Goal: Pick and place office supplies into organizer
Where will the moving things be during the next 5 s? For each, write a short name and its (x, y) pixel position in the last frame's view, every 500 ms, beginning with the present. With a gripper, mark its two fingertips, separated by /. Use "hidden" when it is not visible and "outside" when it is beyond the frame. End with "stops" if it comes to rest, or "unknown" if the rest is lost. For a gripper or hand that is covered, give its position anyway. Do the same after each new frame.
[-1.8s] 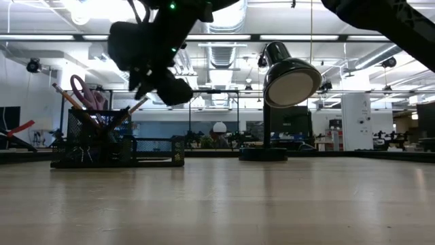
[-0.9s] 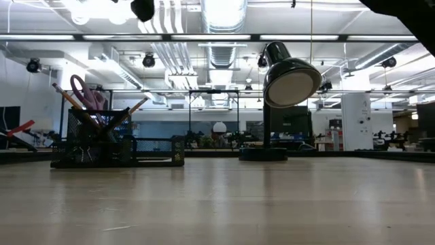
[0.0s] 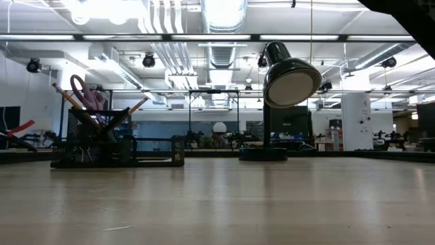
robot's left gripper: outside outside outside outside outside outside outside outside outside (109, 17)/(104, 5) (102, 44)/(97, 33)
robot's right gripper: outside outside outside outside outside outside outside outside outside outside outside/(236, 0)

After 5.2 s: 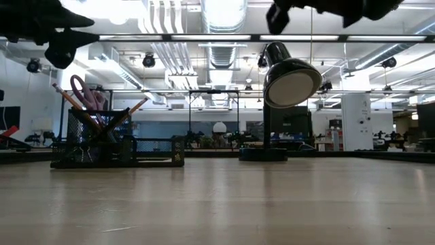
robot's left gripper: (100, 51)/(95, 40) (103, 56)/(100, 46) (104, 60)/(104, 51) (104, 60)/(105, 52) (103, 58)/(103, 52) (103, 57)/(103, 50) (92, 51)/(82, 44) (103, 64)/(94, 56) (105, 72)/(96, 64) (86, 23)/(68, 10) (4, 31)/outside
robot's right gripper: outside outside outside/(331, 4) (348, 9)/(341, 18) (347, 25)/(341, 33) (346, 28)/(340, 35) (345, 30)/(339, 38) (344, 33)/(338, 41) (345, 51)/(339, 58) (356, 16)/(347, 25) (361, 11)/(352, 21)

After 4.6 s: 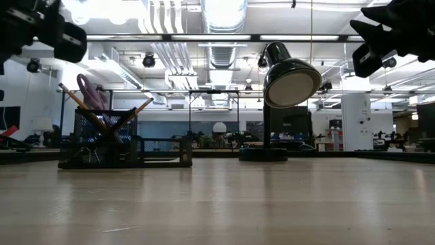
black mesh desk organizer: (122, 143) (122, 143) (122, 143) (125, 143) (128, 144) stops
pink-handled scissors: (99, 106) (99, 106) (99, 106) (105, 109) (111, 112) (114, 114) stops
robot's left gripper: (65, 18)/(39, 2) (9, 40)/outside (27, 128)/(9, 107) (109, 141)/(106, 133) (63, 113)/(40, 96) (116, 87)/(104, 77) (107, 82)/(92, 71) (105, 43)/(89, 29) (92, 5)/outside outside (94, 29)/(79, 15)
robot's right gripper: (359, 12)/(350, 22) (361, 11)/(352, 21) (361, 11)/(352, 22) (361, 12)/(352, 22) (363, 13)/(354, 24) (378, 10)/(365, 18) (378, 12)/(365, 20) outside outside stops

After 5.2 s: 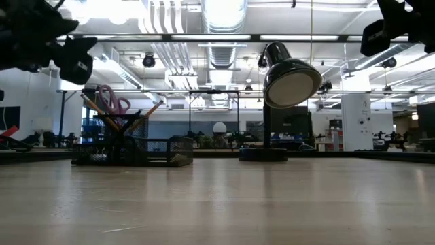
robot's left gripper: (95, 58)/(80, 46) (94, 64)/(80, 52) (95, 68)/(81, 57) (108, 75)/(100, 67) (110, 74)/(103, 68) (110, 76)/(103, 71) stops
robot's right gripper: outside outside outside outside outside outside outside (349, 15)/(345, 20) stops

